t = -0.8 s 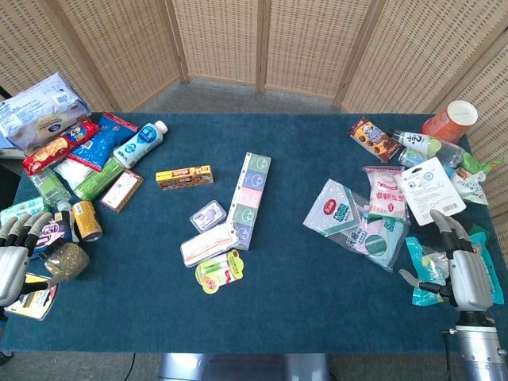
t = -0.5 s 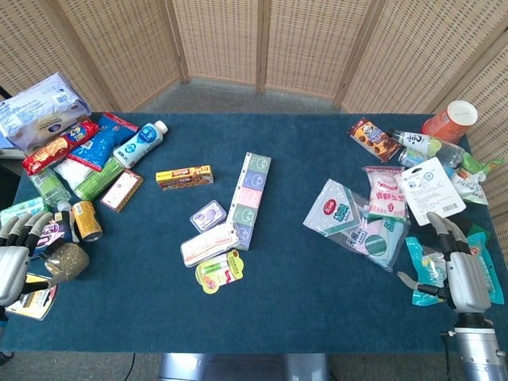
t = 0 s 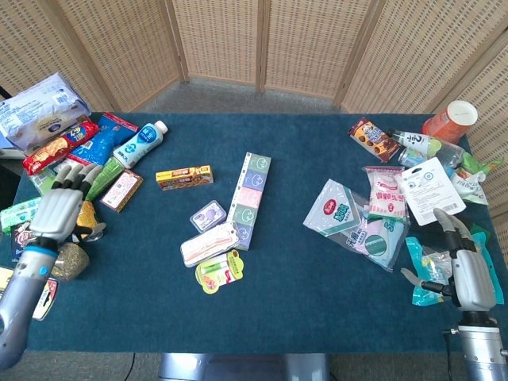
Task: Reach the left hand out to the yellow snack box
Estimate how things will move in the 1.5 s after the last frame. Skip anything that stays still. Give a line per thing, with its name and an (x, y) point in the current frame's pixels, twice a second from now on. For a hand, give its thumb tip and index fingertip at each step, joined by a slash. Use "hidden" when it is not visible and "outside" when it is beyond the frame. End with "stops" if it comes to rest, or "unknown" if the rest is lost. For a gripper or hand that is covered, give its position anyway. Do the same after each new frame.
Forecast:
yellow snack box: (184, 177) (184, 177) (187, 181) (196, 175)
left robot hand: (104, 225)/(101, 167) (152, 206)/(156, 153) (181, 197)/(184, 163) (191, 188)/(194, 164)
right robot hand: (402, 270)/(435, 210) (408, 268)/(443, 207) (413, 266)/(451, 205) (411, 267)/(448, 206)

